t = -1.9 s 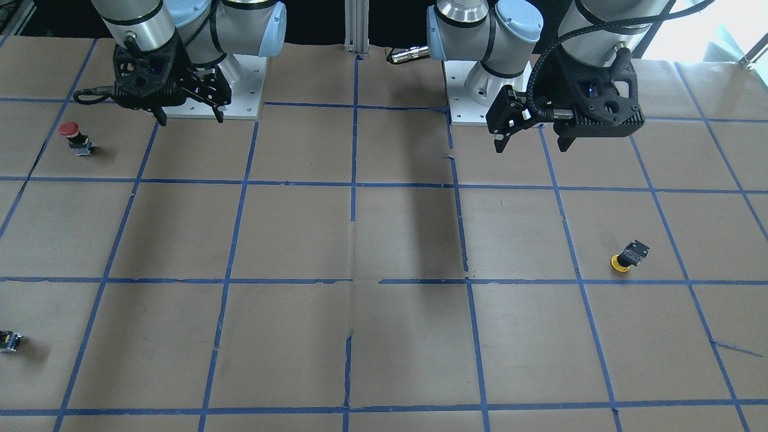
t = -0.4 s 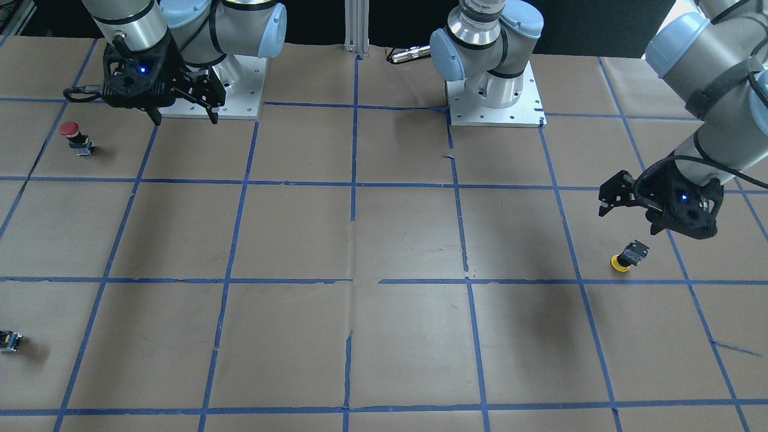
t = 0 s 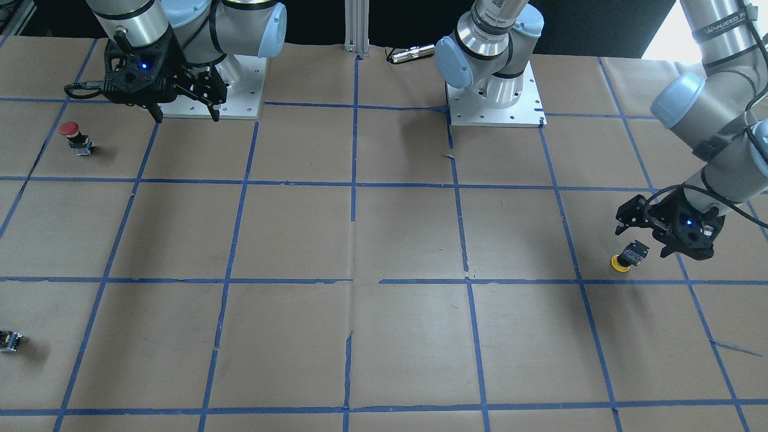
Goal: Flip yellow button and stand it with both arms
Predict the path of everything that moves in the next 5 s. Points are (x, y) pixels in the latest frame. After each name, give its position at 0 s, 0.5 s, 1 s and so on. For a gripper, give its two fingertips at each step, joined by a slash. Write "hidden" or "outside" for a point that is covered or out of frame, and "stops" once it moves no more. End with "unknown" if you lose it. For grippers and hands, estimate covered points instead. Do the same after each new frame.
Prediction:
yellow push button: (630, 256) (630, 256) (620, 251) (579, 233) (538, 215) (475, 188) (388, 145) (350, 112) (348, 109) stops
robot's left gripper: (660, 253)/(618, 233) (652, 261)/(613, 240) (646, 262)/(615, 245) (641, 258)/(624, 248) (588, 231)/(572, 221) (484, 194)/(470, 183) (394, 146)/(383, 131) (361, 116)/(357, 98) (356, 112)/(354, 92) stops
robot's right gripper: (215, 119)/(163, 120) (216, 118)/(165, 119) (218, 111)/(167, 112) (218, 110)/(167, 111) (220, 111)/(170, 112) (220, 111)/(170, 112) (219, 110)/(169, 111) (222, 119)/(176, 112) (256, 124)/(222, 110) (273, 124)/(251, 108) (279, 137)/(270, 108)

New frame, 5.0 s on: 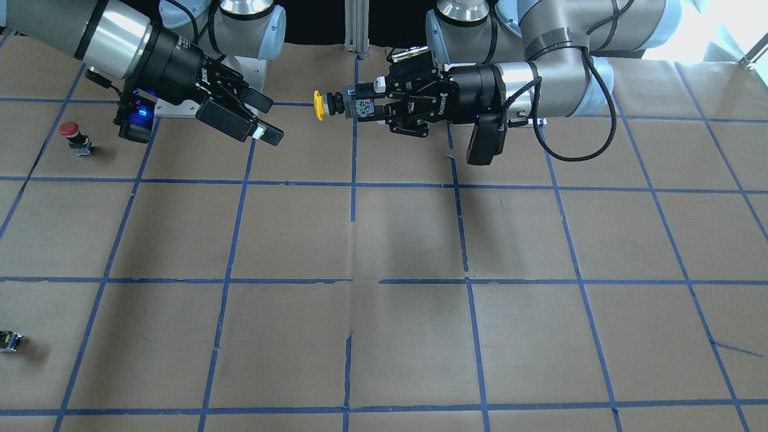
yellow push button: (344, 106) (344, 106) (344, 106) (344, 106) (344, 106) (343, 105) (341, 105) (307, 117) (267, 133) (227, 148) (127, 156)
robot's left gripper: (355, 112)/(353, 93) (354, 112)/(353, 92) (354, 112)/(353, 92) (354, 112)/(353, 92) (354, 112)/(353, 92) (354, 112)/(353, 92) (355, 112)/(353, 91) (364, 123)/(361, 79) (383, 144)/(370, 107) (428, 176)/(401, 149) (513, 184)/(469, 171)
robot's right gripper: (279, 138)/(270, 108) (299, 130)/(295, 99) (310, 129)/(306, 96) (314, 126)/(311, 92) (322, 123)/(320, 90) (331, 119)/(328, 93) (332, 115)/(330, 99) (321, 121)/(320, 105) (278, 146)/(276, 133) (231, 155)/(217, 149) (129, 155)/(110, 157)

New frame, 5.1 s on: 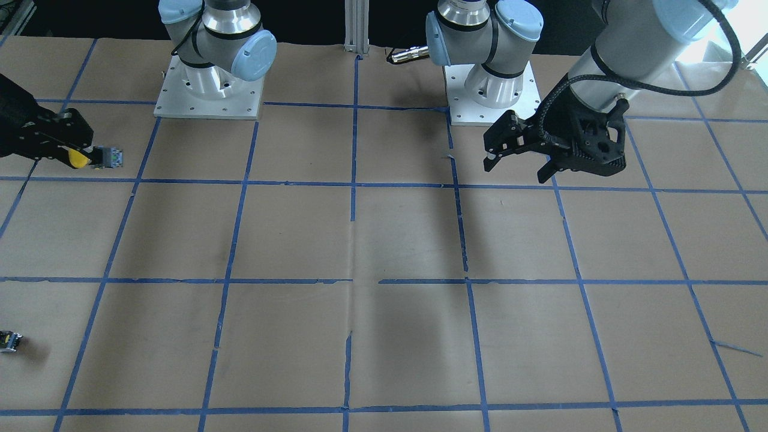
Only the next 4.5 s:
yellow push button: (97, 157) (65, 189) (41, 214) (44, 219) (47, 222) stops
robot's left gripper: (536, 178)/(487, 167) (592, 138)/(530, 135) (581, 138)/(520, 134) (572, 145)/(512, 139) stops
robot's right gripper: (103, 158)/(83, 163) (53, 179)/(33, 191) (51, 208)/(33, 222) (54, 213)/(38, 228) (58, 212)/(40, 230) (41, 181)/outside (36, 145)/outside (76, 132)/(29, 120) (169, 134)/(120, 122) (211, 137)/(155, 131)

